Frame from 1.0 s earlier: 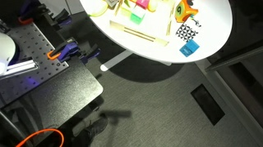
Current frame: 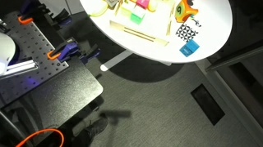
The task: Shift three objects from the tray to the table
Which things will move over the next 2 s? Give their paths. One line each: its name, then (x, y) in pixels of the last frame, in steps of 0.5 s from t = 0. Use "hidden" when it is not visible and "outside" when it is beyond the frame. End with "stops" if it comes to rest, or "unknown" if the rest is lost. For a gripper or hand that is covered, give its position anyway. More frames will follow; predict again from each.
dark red round fruit: hidden hidden (96, 0) (93, 2) (90, 3)

